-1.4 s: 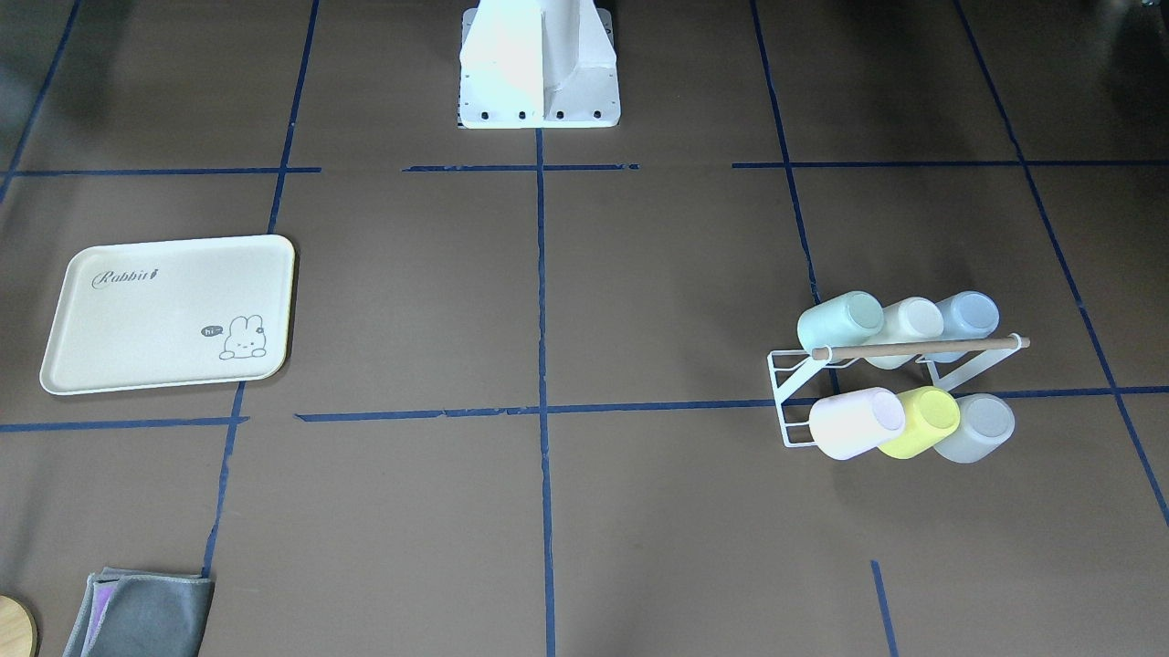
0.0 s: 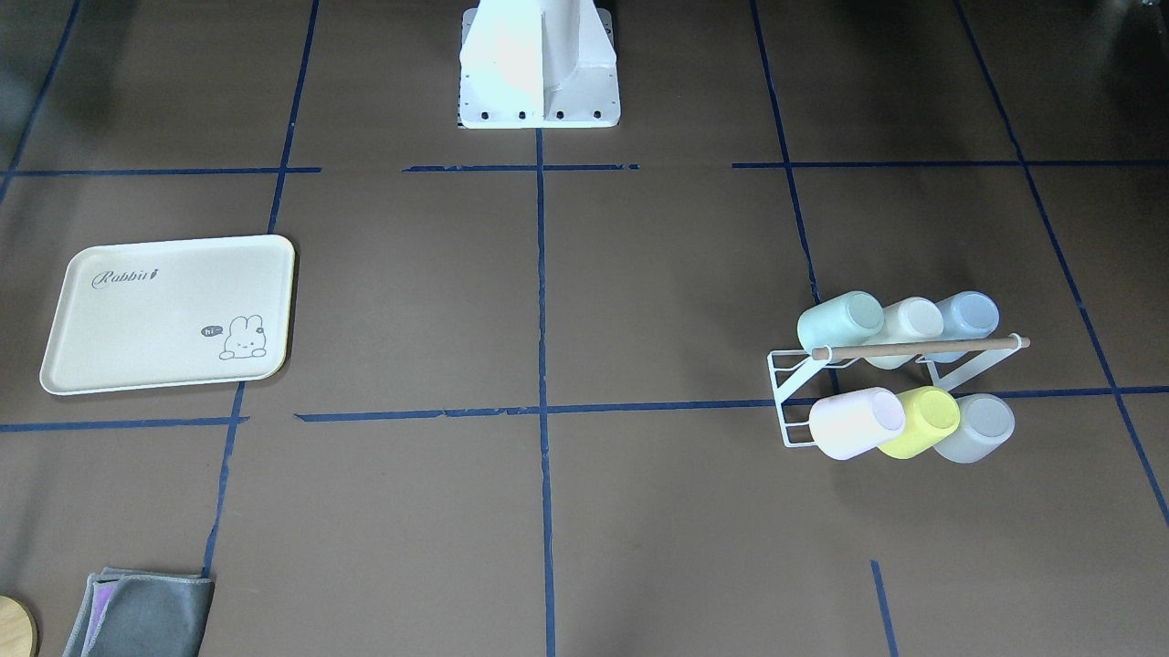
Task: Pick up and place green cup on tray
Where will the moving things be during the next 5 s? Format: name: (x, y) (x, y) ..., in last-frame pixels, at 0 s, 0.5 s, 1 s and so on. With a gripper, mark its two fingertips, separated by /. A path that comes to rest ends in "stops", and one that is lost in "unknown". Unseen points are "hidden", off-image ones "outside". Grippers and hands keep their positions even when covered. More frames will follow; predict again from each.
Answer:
robot's right gripper: outside outside outside (22, 297)/outside (58, 297)/outside (73, 299)/(8, 305) (86, 300)/(21, 306) (85, 301)/(26, 306) (81, 304)/(39, 307) (72, 306)/(55, 307) (70, 304)/(67, 304)

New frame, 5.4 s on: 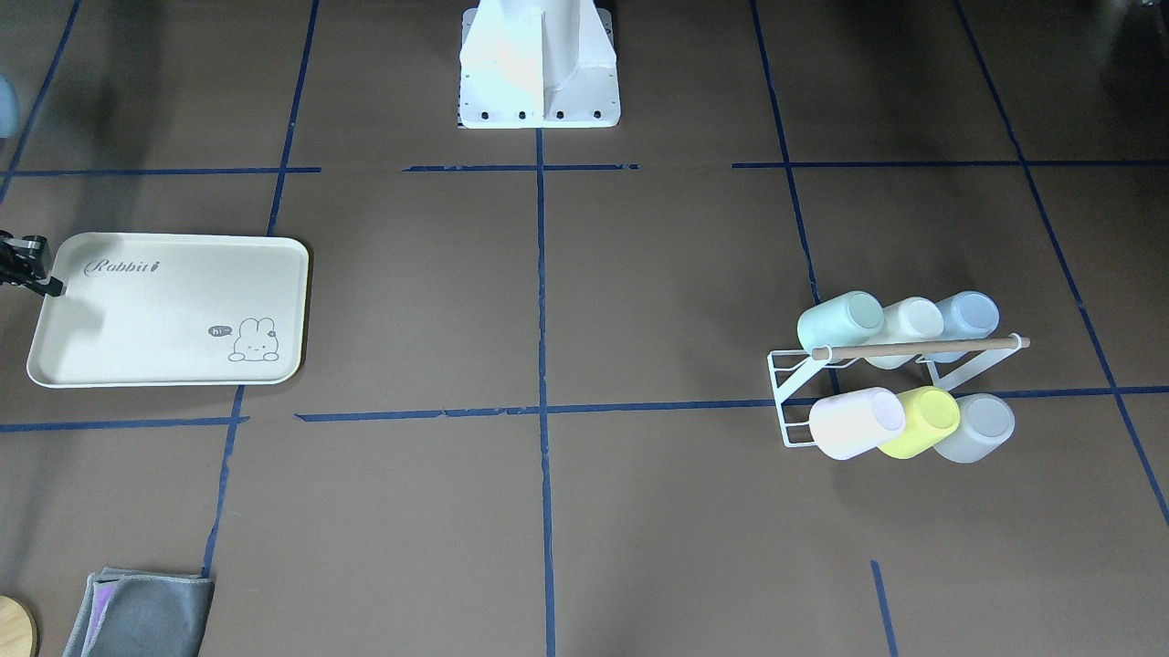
cream rabbit tray: (172, 310) (234, 315) (296, 320) (412, 307) (532, 290) stops
robot's right gripper: (60, 292)/(57, 293) (62, 284)/(59, 285) (161, 298)/(158, 298) (332, 289)/(329, 289) (429, 266)/(426, 266) (447, 259)/(444, 259) (447, 259)/(444, 259) (444, 260)/(441, 260) (442, 260)/(439, 261) (448, 260)/(428, 262) (454, 259)/(399, 265)

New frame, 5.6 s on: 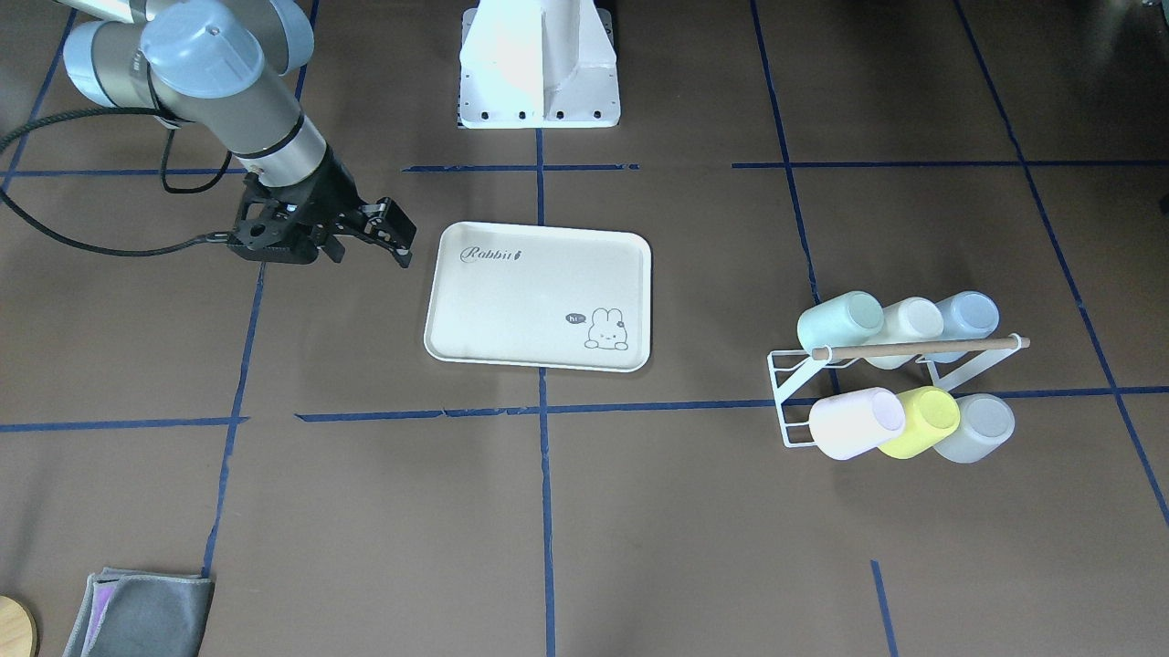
robot's left gripper: outside/(1167, 210) outside/(1116, 217) (1167, 223)/(1064, 198) (1082, 211)/(981, 187) (998, 217)/(933, 198) (902, 208)/(890, 183) (837, 251)/(856, 212) (821, 282)/(846, 239) (822, 304)/(852, 259) (813, 307)/(843, 262) (809, 305)/(845, 261)
robot's right gripper: (408, 262)/(346, 259) (330, 271)/(257, 268) (219, 282)/(137, 284) (72, 275)/outside outside outside outside outside stops

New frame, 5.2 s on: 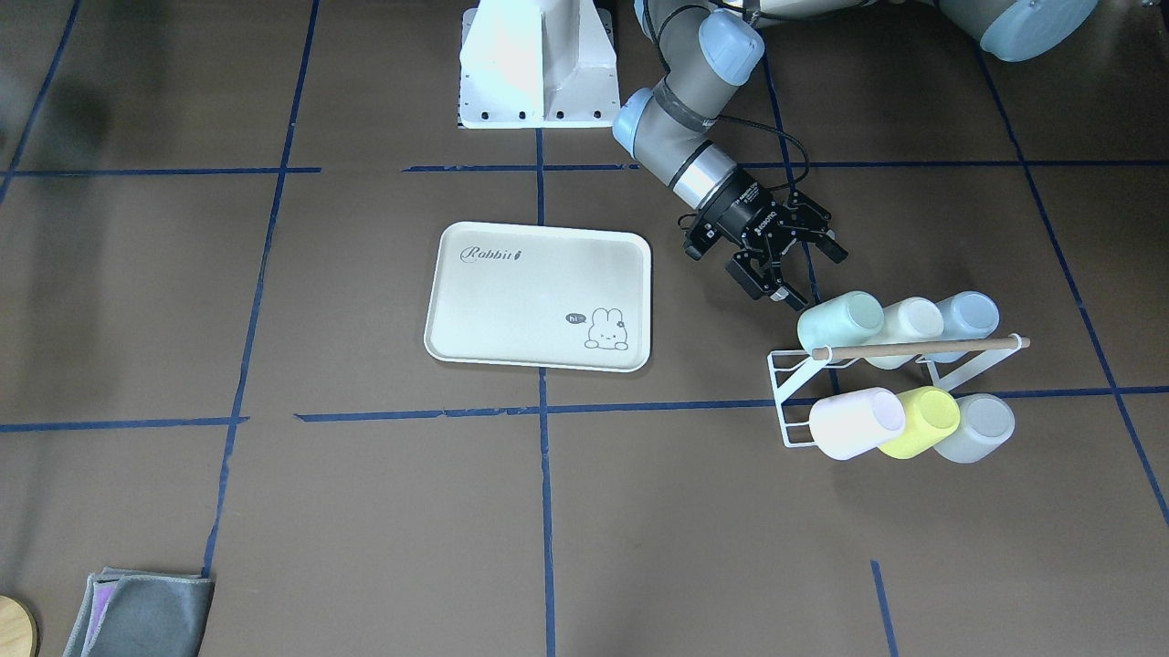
pale green cup: (840, 321) (840, 321) (841, 321) (842, 321) (842, 321) (842, 321) (844, 320) (847, 318) (848, 314) (850, 307) (857, 297)
robot's left gripper: (806, 306)/(843, 262) (802, 316)/(840, 272) (819, 333)/(856, 289) (833, 342)/(869, 296) (829, 350)/(866, 306) (830, 352)/(864, 310) (837, 348)/(863, 317) (840, 344)/(866, 313) (840, 340)/(866, 308) (842, 328)/(869, 296) (848, 321)/(876, 289)

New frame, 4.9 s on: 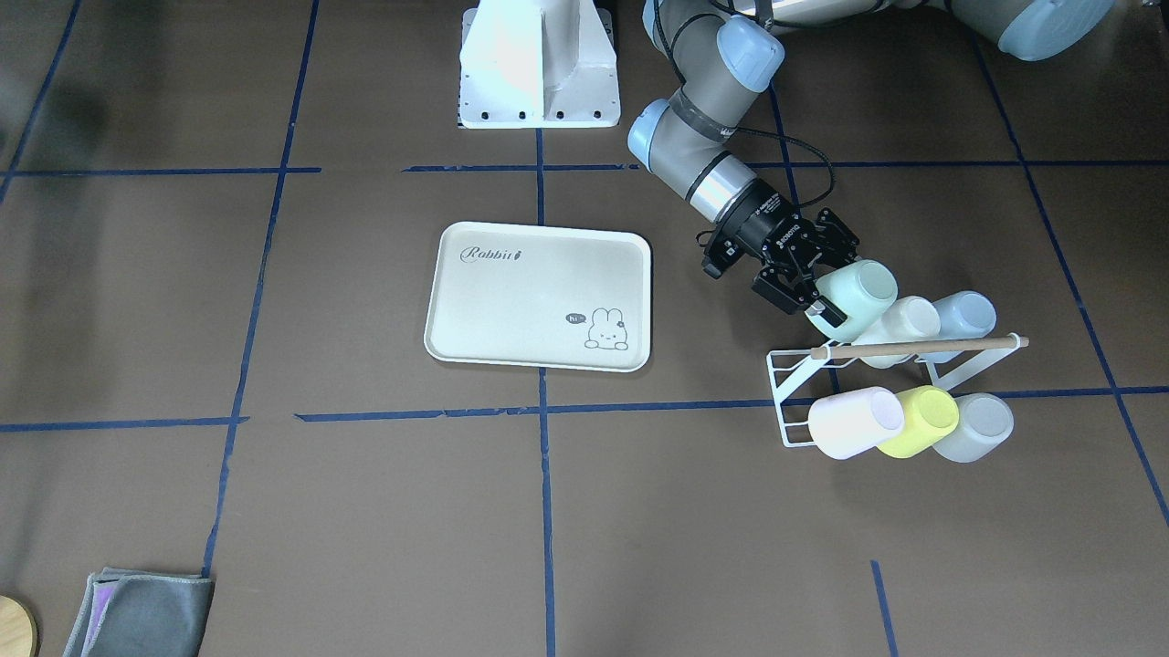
pale green cup: (851, 301) (876, 283) (900, 265) (853, 263) (784, 265) (721, 268) (676, 274) (630, 280) (590, 282) (572, 268) (554, 266)
robot's left gripper: (845, 321)/(873, 289) (873, 319)/(900, 287) (900, 295)/(927, 265) (875, 266)/(887, 247) (802, 272)/(790, 259) (719, 289)/(694, 273) (670, 302)/(639, 283) (618, 305)/(583, 282) (602, 308)/(567, 281) (576, 285)/(542, 258) (564, 290)/(529, 265)

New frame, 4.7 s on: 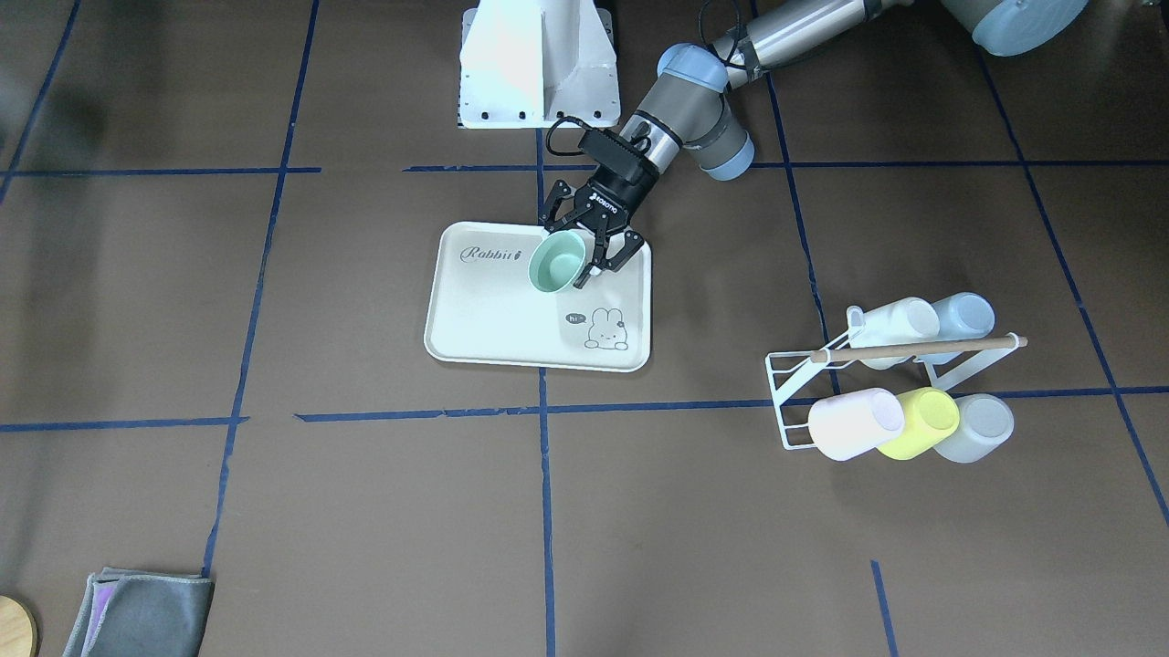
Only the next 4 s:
pale green cup: (563, 261) (546, 271) (542, 277) (547, 279) stops
robot's left gripper: (572, 286)/(538, 260) (555, 295)/(520, 270) (550, 302)/(515, 278) (560, 309)/(516, 280) (561, 309)/(509, 275) (552, 303)/(497, 268) (566, 297)/(504, 261) (672, 292)/(597, 254) (936, 281)/(847, 247)

